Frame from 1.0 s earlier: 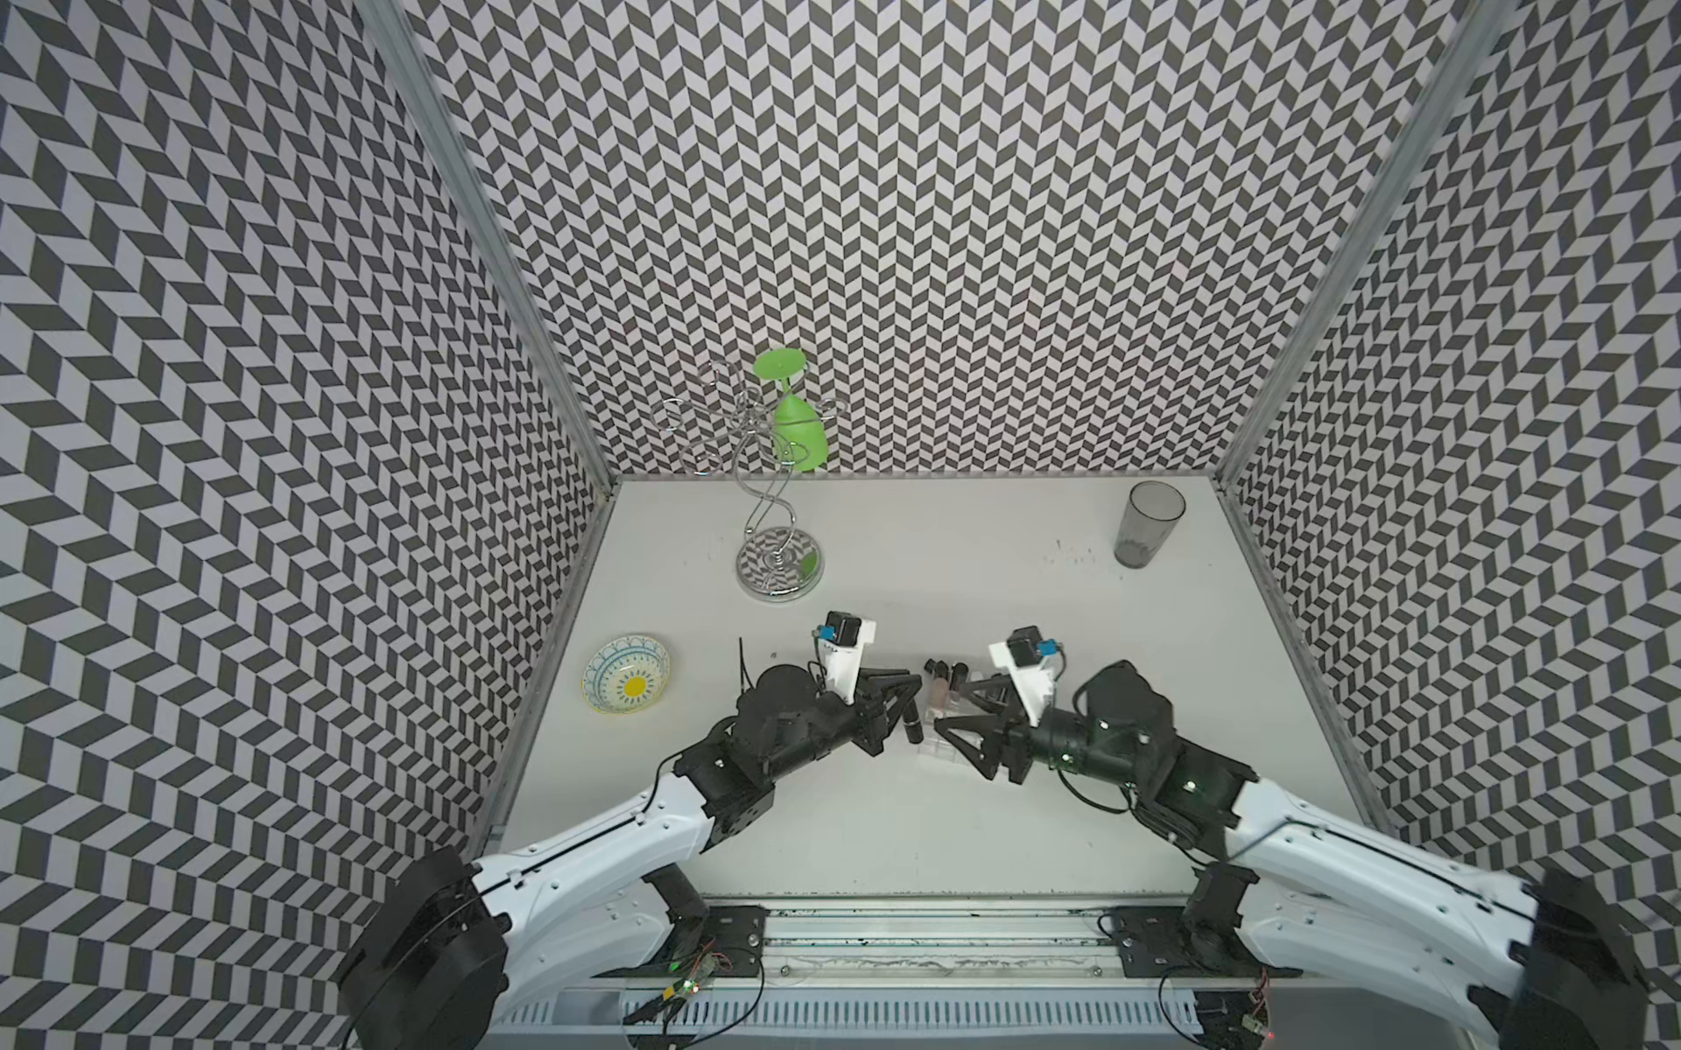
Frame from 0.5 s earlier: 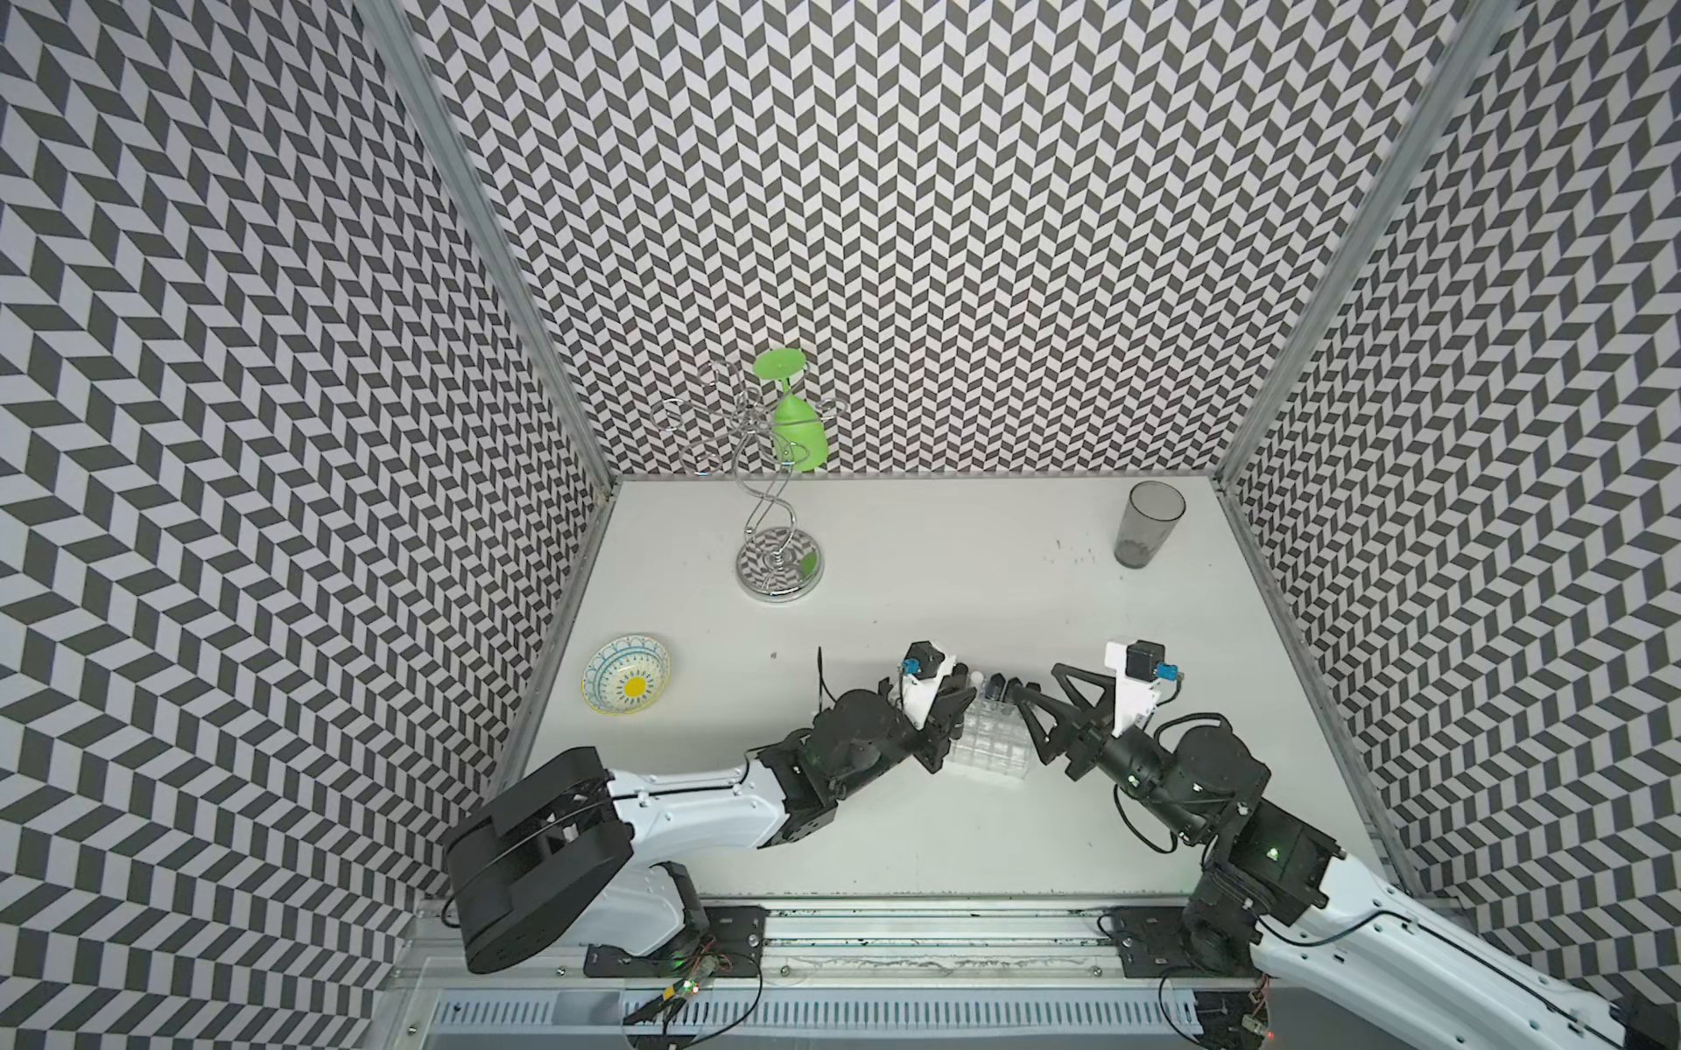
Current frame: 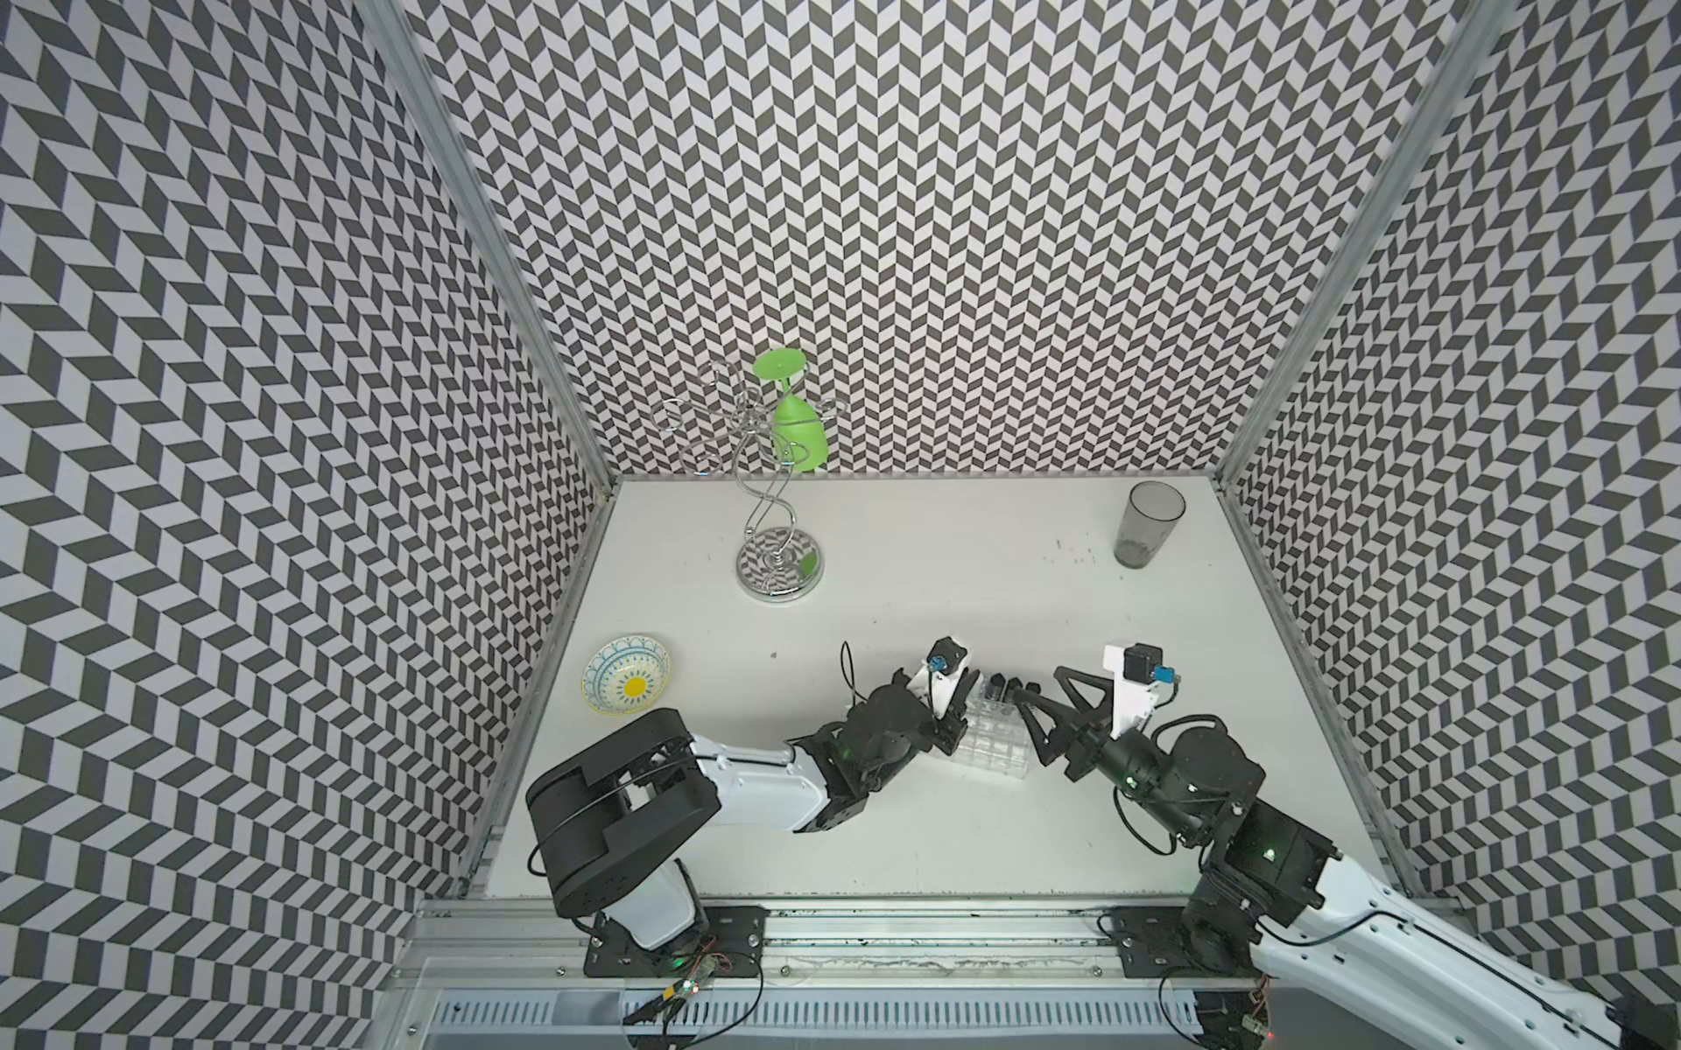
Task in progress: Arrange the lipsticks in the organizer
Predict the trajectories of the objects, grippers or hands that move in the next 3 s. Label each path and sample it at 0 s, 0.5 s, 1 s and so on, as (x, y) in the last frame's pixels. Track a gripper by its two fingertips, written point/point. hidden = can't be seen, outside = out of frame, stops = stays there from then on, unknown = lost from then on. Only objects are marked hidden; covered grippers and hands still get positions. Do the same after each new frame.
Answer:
robot's left gripper: (965, 664)/(976, 673) (968, 663)/(979, 671) (954, 658)/(978, 672) (891, 594)/(965, 618) (691, 606)/(769, 599) (624, 644)/(693, 622) (656, 606)/(721, 595)
robot's right gripper: (1017, 691)/(1056, 672) (1015, 693)/(1054, 673) (1013, 692)/(1052, 671) (1010, 673)/(1063, 652) (1046, 608)/(1123, 599) (1106, 624)/(1174, 618) (1114, 593)/(1181, 594)

